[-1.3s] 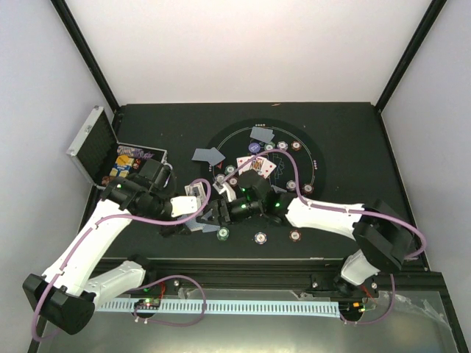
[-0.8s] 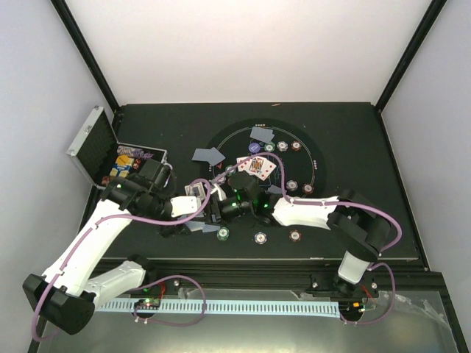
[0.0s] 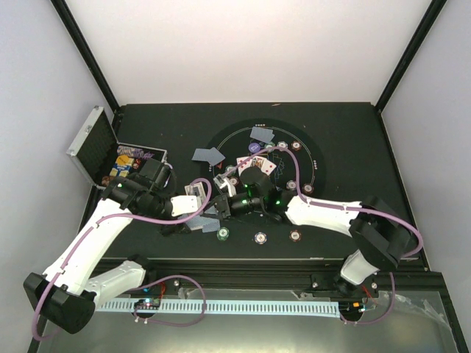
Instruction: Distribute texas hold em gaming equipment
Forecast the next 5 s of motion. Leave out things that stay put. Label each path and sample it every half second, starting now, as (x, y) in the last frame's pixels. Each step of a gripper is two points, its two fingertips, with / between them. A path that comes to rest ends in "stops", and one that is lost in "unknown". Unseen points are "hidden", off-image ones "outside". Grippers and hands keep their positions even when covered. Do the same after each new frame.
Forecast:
blue-backed playing card: (203, 217) (216, 209) (245, 183) (275, 157) (277, 159) (277, 161) stops
blue-backed playing card: (197, 219) (197, 219) (197, 219) (197, 219) (197, 219) (197, 219) (198, 218) (198, 218) (201, 217) (208, 211) (227, 197)
right gripper: (205, 210)/(207, 215) (215, 203)/(216, 208) (245, 178)/(246, 183) (275, 154)/(276, 158) (257, 167)/(259, 173) (239, 182)/(241, 189) (221, 196)/(222, 204) (200, 211)/(201, 219) (202, 210)/(202, 216) (208, 206)/(209, 211) (226, 194)/(227, 198)

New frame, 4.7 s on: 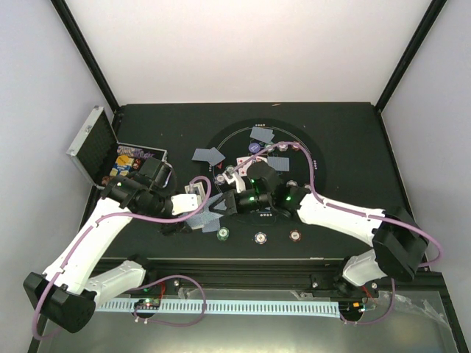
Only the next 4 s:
blue-backed playing card: (210, 210) (242, 185) (285, 153) (284, 162) (284, 167) stops
deck of blue-backed cards: (196, 219) (195, 217) (183, 208) (175, 209) (174, 211) (171, 212) stops
left gripper: (195, 215)/(194, 223) (195, 213)/(193, 221) (181, 206)/(180, 216) (173, 208)/(173, 215) (171, 210)/(173, 217) (168, 200)/(172, 210) (164, 180)/(180, 183) (149, 171)/(171, 173) (148, 164)/(171, 167)
right gripper: (210, 205)/(211, 210) (240, 183)/(241, 188) (283, 150)/(286, 155) (283, 157)/(286, 162) (290, 143)/(289, 154) (305, 136)/(302, 154) (331, 171)/(369, 180) (331, 170)/(372, 184) (327, 161)/(366, 169)

